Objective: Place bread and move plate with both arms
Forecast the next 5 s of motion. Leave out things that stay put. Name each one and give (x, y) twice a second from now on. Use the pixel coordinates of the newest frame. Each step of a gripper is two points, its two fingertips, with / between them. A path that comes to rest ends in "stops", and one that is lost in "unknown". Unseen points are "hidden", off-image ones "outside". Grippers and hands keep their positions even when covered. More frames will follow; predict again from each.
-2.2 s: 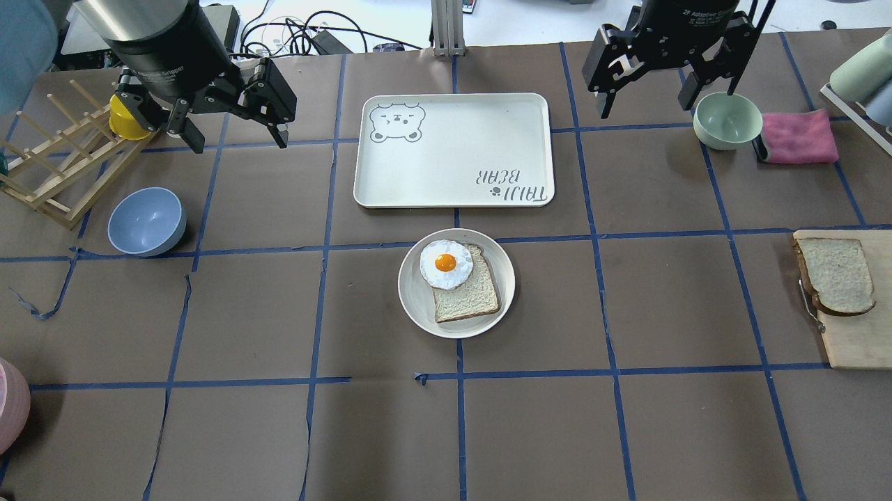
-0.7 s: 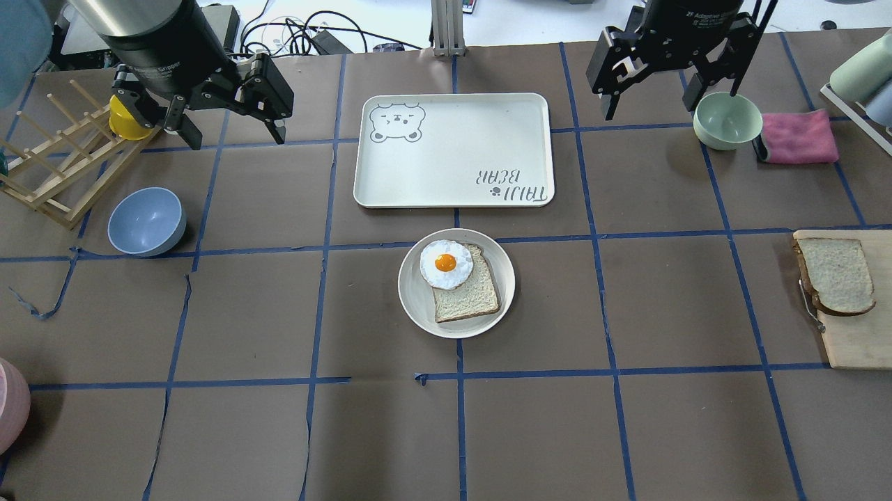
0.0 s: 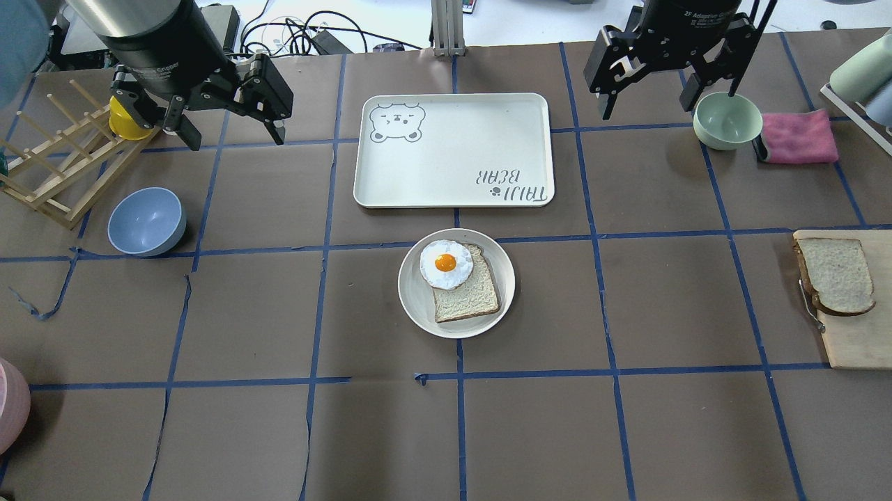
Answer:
robot's right gripper: (606, 113)/(682, 106) (607, 113)/(683, 106) (607, 113)/(683, 106) (612, 112)/(688, 105) (613, 112)/(689, 105) (613, 117)/(689, 110) (614, 118)/(689, 111) (637, 119)/(713, 109) (719, 127)/(791, 120) (785, 199)/(847, 196) (791, 264)/(840, 263)

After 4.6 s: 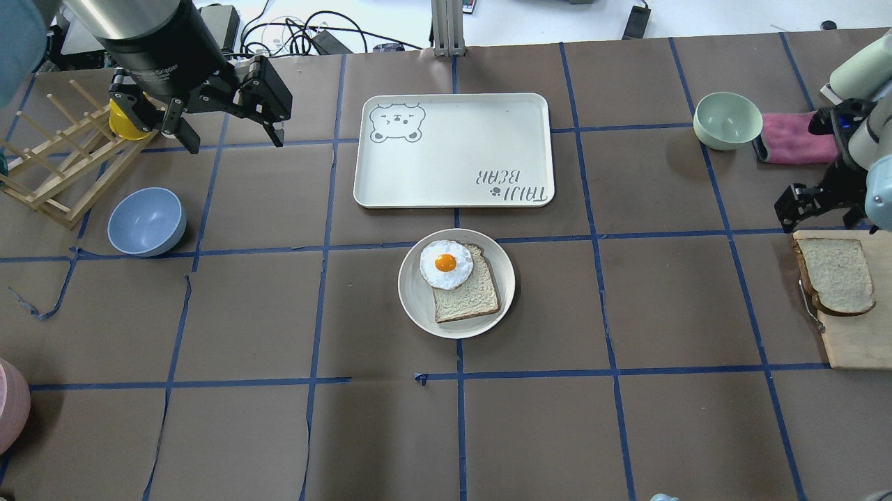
dark-crusted bread slice: (835, 274) (836, 275) (842, 280) (848, 284) (853, 282) (855, 255) (857, 228) (752, 222) (594, 236) (503, 272) (481, 281)
robot's right gripper: (787, 221)/(847, 218) (790, 270)/(838, 270) (797, 281)/(831, 280) (805, 283)/(826, 282) (826, 285)/(827, 285) (836, 277)/(837, 277) (849, 233)/(850, 232) (782, 173)/(784, 173) (576, 219)/(577, 219) (470, 261)/(471, 261) (448, 274)/(449, 274)

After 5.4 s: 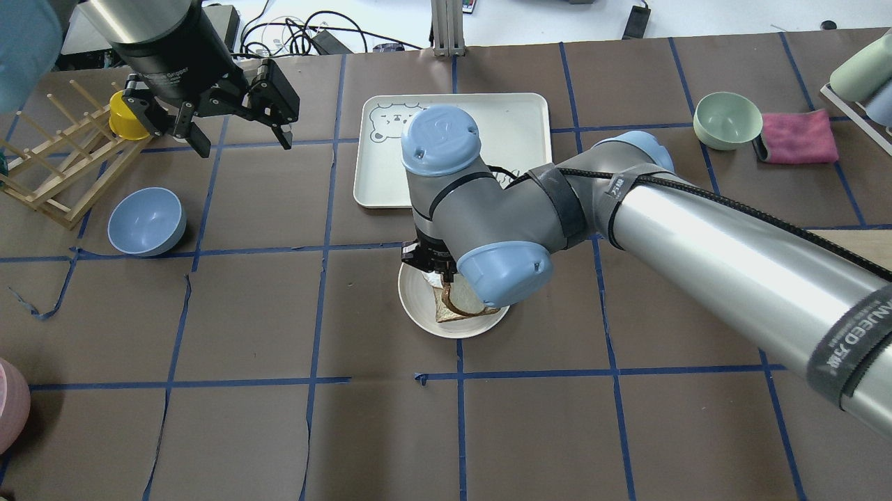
white round plate: (456, 284) (456, 284) (456, 284) (456, 284) (456, 284) (456, 284) (453, 284) (453, 263) (459, 200) (454, 149) (448, 144)
dark-crusted bread slice: (466, 288) (456, 285) (450, 283) (447, 283) (447, 283) (447, 283) (441, 283) (439, 262) (446, 200) (440, 150) (436, 145)
pale bread slice: (464, 285) (464, 285) (464, 285) (464, 285) (464, 285) (464, 285) (461, 284) (462, 261) (469, 197) (462, 146) (456, 142)
robot's left gripper: (212, 152)/(287, 144) (210, 151)/(284, 142) (213, 157)/(286, 147) (274, 199)/(334, 186) (333, 255)/(383, 244) (359, 281)/(405, 273) (374, 291)/(403, 286) (402, 283)/(406, 283) (403, 217)/(406, 216) (405, 164)/(407, 162) (402, 156)/(404, 155)
robot's right gripper: (447, 276)/(448, 276) (418, 256)/(457, 257) (464, 184)/(523, 184) (574, 139)/(637, 128) (608, 143)/(677, 128) (608, 139)/(679, 128) (609, 135)/(681, 126) (615, 133)/(688, 123) stops

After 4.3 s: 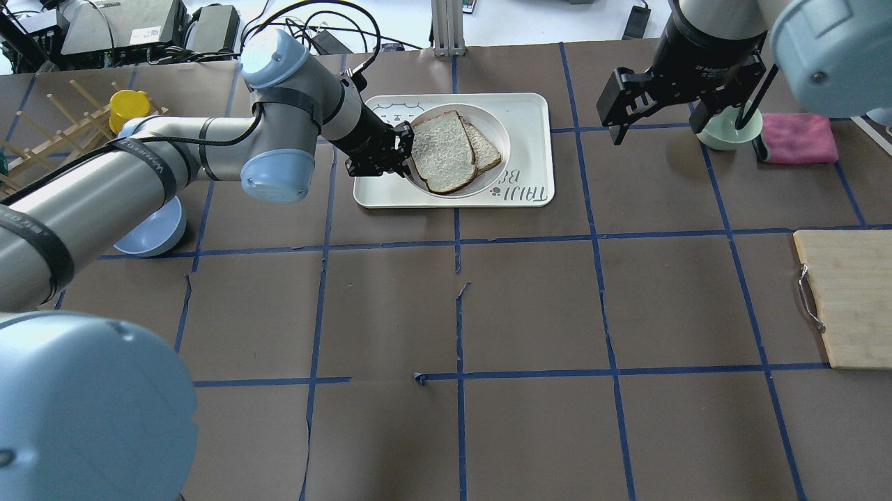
robot's left gripper: (404, 175)/(406, 174) (406, 155)/(408, 154) (378, 161)/(395, 153) (318, 164)/(373, 145) (246, 173)/(318, 162) (223, 162)/(298, 156) stops

